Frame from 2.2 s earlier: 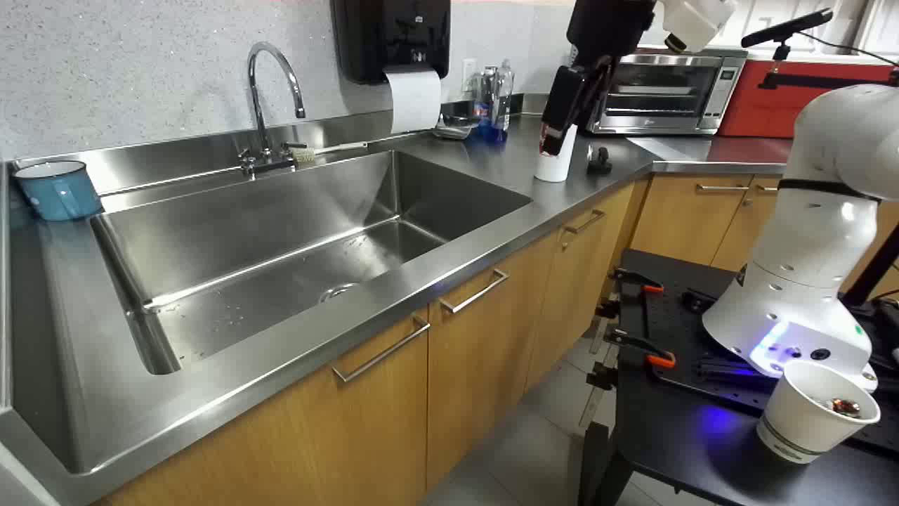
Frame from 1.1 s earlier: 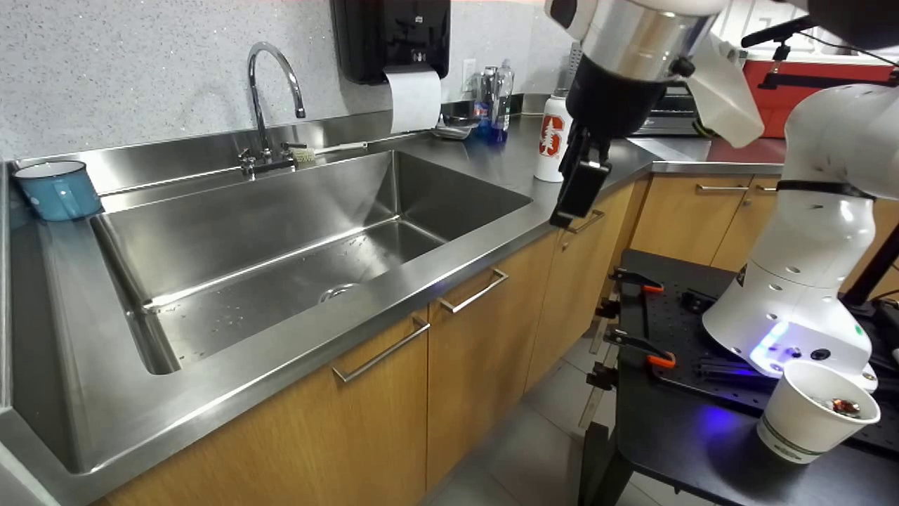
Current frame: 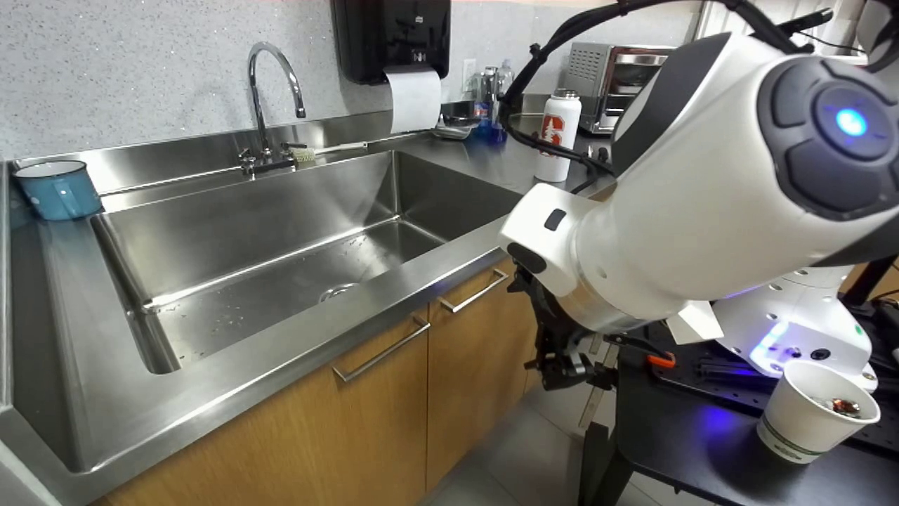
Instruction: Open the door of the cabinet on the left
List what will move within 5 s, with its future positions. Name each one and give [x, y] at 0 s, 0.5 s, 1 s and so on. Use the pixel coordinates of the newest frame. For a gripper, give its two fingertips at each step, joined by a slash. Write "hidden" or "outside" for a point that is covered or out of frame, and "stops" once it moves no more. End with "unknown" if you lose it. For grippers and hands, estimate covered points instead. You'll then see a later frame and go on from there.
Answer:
gripper: [513, 295]/[531, 364] [481, 301]/[495, 371] [473, 334]/[472, 397] [450, 353]/[447, 408] [413, 343]/[413, 395] [390, 319]/[394, 365] [389, 321]/[392, 362] [390, 333]/[393, 372] [377, 339]/[378, 365] [371, 348]/[372, 355] [375, 354]/[375, 360]

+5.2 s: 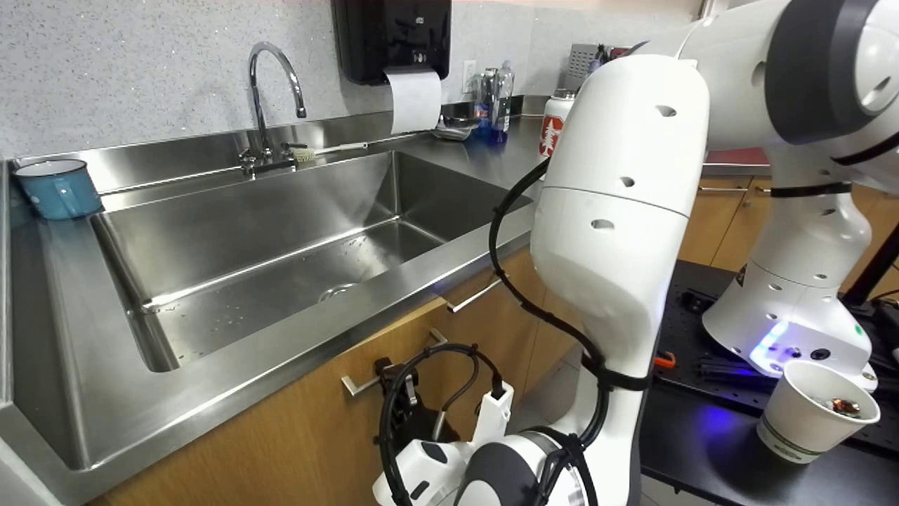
wooden cabinet door with metal handle: [324, 450] [333, 466] [340, 484] [340, 492] stops
gripper: [382, 363]/[382, 369] [402, 407]/[402, 414] [411, 475]/[411, 485] [400, 499]/outside outside outside [529, 449]/outside [535, 318]/[539, 355] [506, 298]/[506, 299] [489, 327]/[489, 327] [458, 381]/[458, 381]

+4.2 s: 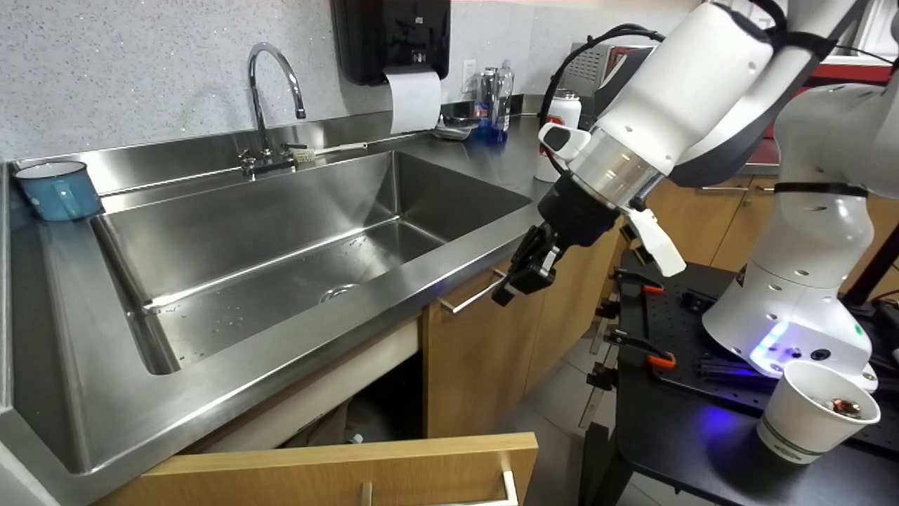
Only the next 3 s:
wooden cabinet door with metal handle: [340, 493] [340, 494] [340, 495] [285, 497] [156, 499] [126, 498] [126, 498]
gripper: [498, 300]/[498, 301] [479, 348]/[479, 349] [441, 403]/[441, 403] [414, 482]/[414, 483] outside outside outside

